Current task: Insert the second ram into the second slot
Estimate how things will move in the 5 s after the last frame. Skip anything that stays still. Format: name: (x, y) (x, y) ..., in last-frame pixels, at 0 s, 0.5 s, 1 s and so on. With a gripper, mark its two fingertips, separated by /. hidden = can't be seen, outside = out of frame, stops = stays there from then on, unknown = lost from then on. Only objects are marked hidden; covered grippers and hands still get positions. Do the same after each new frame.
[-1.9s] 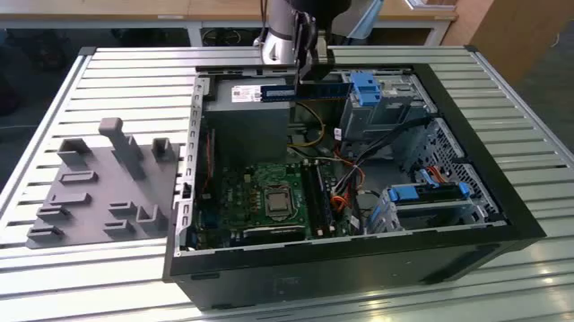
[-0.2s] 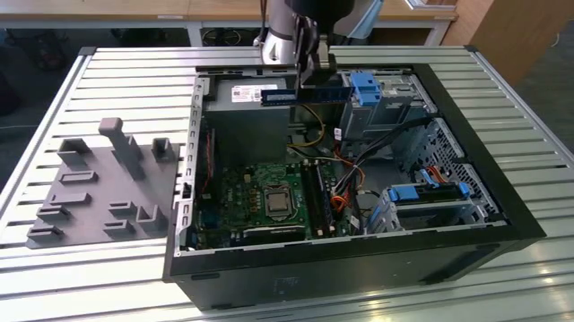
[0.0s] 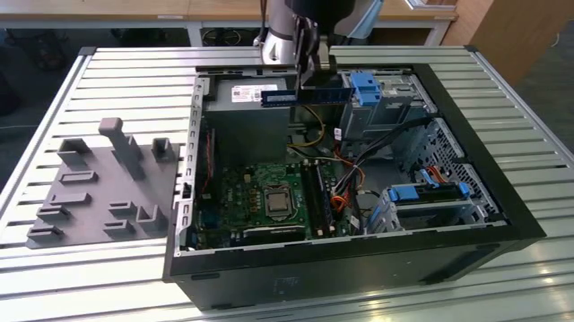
blue RAM stick: (307, 97) (308, 100) (309, 103) (309, 106) (310, 109) (311, 111) (312, 114) stops
gripper: (304, 97)/(305, 99) (305, 100)/(305, 102) (305, 103)/(306, 105) (306, 106)/(307, 108) (307, 109)/(307, 111) (307, 112)/(308, 114) (308, 115)/(309, 117) stops

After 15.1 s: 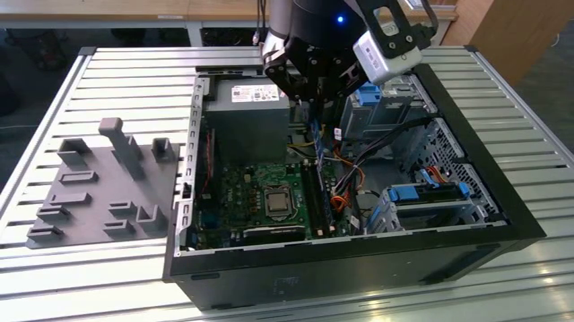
blue RAM stick: (316, 125) (316, 127) (316, 129) (316, 132) (315, 135) (315, 137) (315, 140) (314, 142) (314, 145) stops
gripper: (317, 119)/(314, 119) (317, 121)/(314, 121) (317, 123)/(314, 123) (317, 125)/(314, 125) (316, 127)/(313, 127) (316, 130)/(313, 130) (315, 132)/(312, 132) (314, 134)/(312, 134) (314, 136)/(311, 136) stops

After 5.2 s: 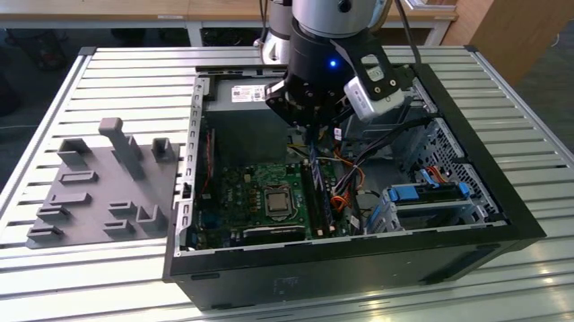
blue RAM stick: (313, 150) (313, 152) (313, 154) (313, 156) (313, 157) (314, 159) (315, 160) (315, 162) (315, 164) stops
gripper: (313, 140)/(310, 140) (313, 143)/(310, 143) (313, 144)/(310, 144) (313, 146)/(310, 146) (313, 147)/(311, 147) (314, 149)/(312, 149) (314, 150)/(312, 151) (314, 152)/(311, 152) (315, 154)/(312, 154) stops

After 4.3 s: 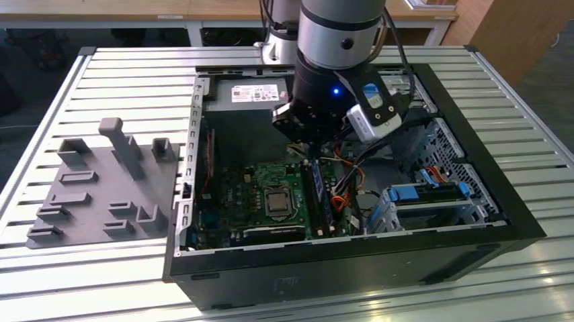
blue RAM stick: (316, 165) (316, 167) (316, 169) (317, 170) (317, 172) (317, 173) (317, 175) stops
gripper: (315, 155)/(313, 155) (316, 157)/(313, 157) (316, 159)/(313, 160) (316, 161)/(314, 161) (316, 162)/(314, 162) (317, 163)/(314, 163) (317, 164)/(314, 165) (316, 166)/(314, 166) stops

